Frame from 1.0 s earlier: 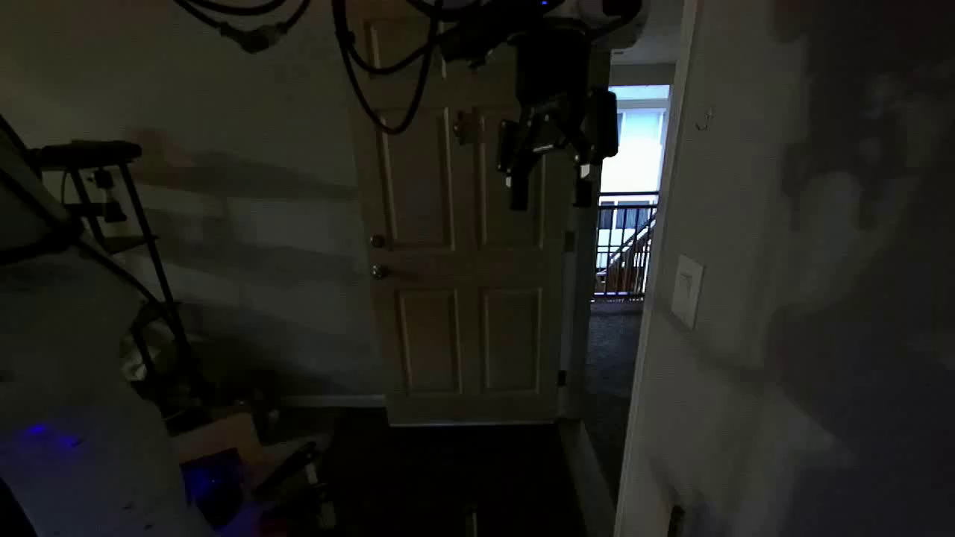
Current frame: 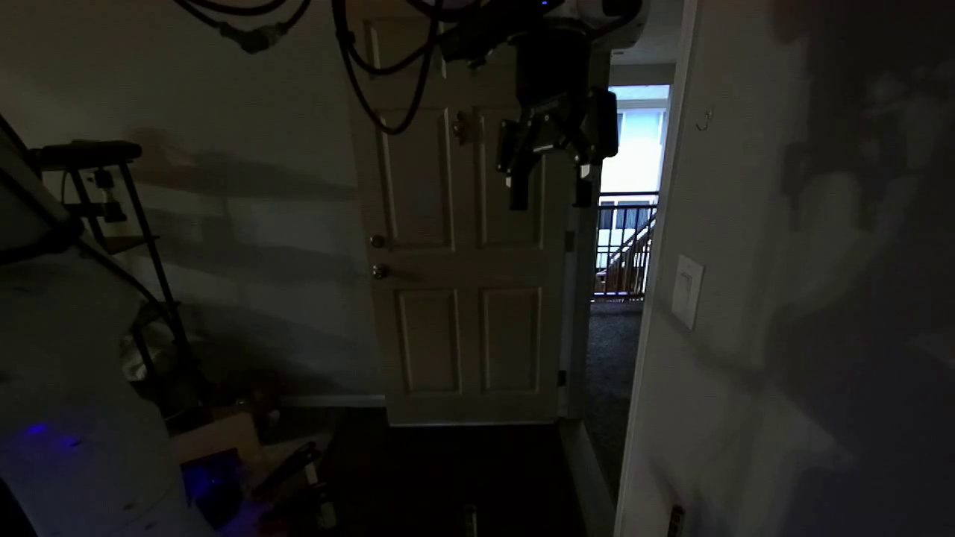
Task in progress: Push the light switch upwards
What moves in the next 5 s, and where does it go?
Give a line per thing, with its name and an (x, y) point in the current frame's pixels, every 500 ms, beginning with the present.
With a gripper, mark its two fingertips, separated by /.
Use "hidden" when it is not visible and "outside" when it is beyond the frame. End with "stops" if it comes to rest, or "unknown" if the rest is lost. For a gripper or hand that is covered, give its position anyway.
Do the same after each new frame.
gripper: (579, 206)/(523, 211) (569, 222)/(528, 223) (558, 276)/(546, 274) (578, 309)/(576, 309) (630, 310)/(627, 311) (640, 307)/(639, 307) (638, 303)/(636, 304) (644, 303)/(631, 303) (647, 305)/(629, 306) (641, 324)/(640, 324) (671, 309)/(669, 309)

